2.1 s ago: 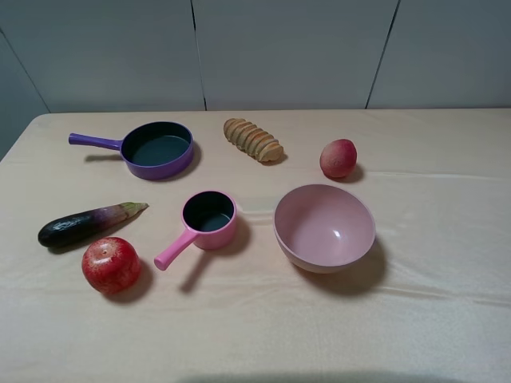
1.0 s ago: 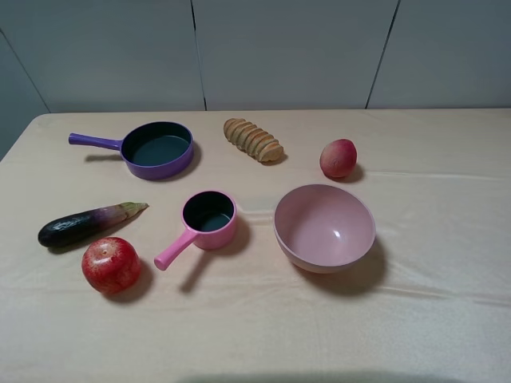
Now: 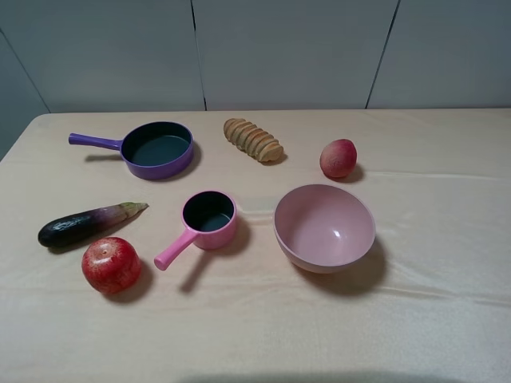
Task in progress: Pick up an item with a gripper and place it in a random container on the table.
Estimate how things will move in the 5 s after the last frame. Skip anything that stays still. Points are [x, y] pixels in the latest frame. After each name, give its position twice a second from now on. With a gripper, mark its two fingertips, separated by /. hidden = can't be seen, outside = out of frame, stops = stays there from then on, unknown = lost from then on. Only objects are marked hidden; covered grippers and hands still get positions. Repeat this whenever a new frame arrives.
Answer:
black robot gripper: outside outside outside outside outside [497, 177]/[509, 203] [463, 165]/[492, 191] [412, 136]/[452, 156] [373, 98]/[408, 108] [345, 60]/[369, 61] [309, 49]/[327, 46]

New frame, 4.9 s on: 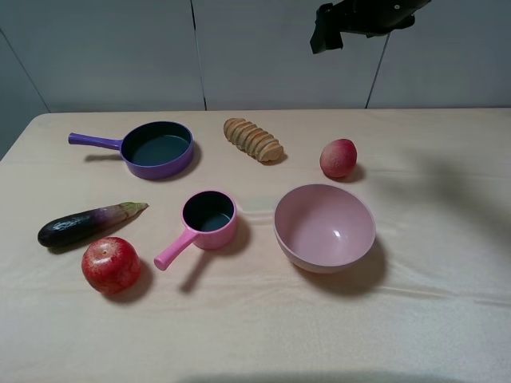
black robot gripper: [315, 49]/[334, 47] [281, 64]/[297, 61] [248, 86]/[263, 85] [242, 106]/[256, 104] [240, 120]/[252, 119] [241, 135]/[252, 134] [242, 148]/[254, 144] [243, 152]/[256, 144] [241, 150]/[258, 143] [240, 146]/[260, 142] [240, 146]/[260, 142]

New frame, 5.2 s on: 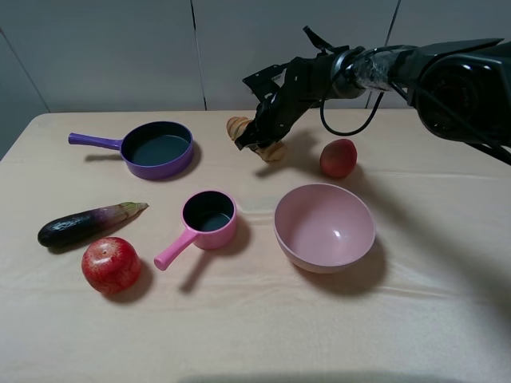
ridged bread loaf: [256, 139] [253, 128] [241, 111] [204, 104] [168, 96] [149, 96] [150, 117] [152, 124] [153, 126] [155, 131] [155, 135]
black robot gripper: [240, 146]/[260, 142] [236, 132]/[257, 129] [224, 114]/[245, 112] [186, 110]/[208, 106] [151, 109]/[173, 98] [131, 115]/[154, 98] [134, 137]/[156, 119] [135, 144]/[157, 125] [136, 147]/[158, 128] [136, 149]/[159, 133] [136, 148]/[159, 134]

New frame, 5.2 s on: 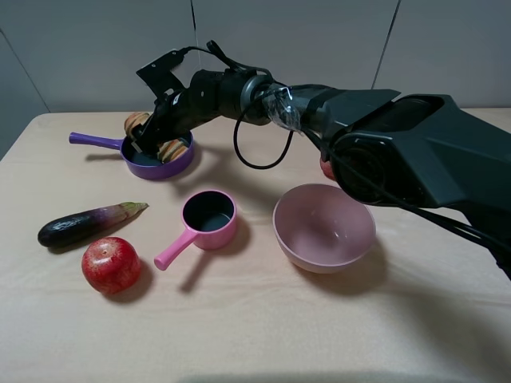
black robot gripper: [136, 148]/[160, 135] [137, 148]/[161, 134] [145, 146]/[167, 133] [186, 148]/[204, 133] [216, 120]/[240, 93] [301, 143]/[355, 123] [385, 166]/[469, 153] [465, 230]/[509, 236] outside outside outside

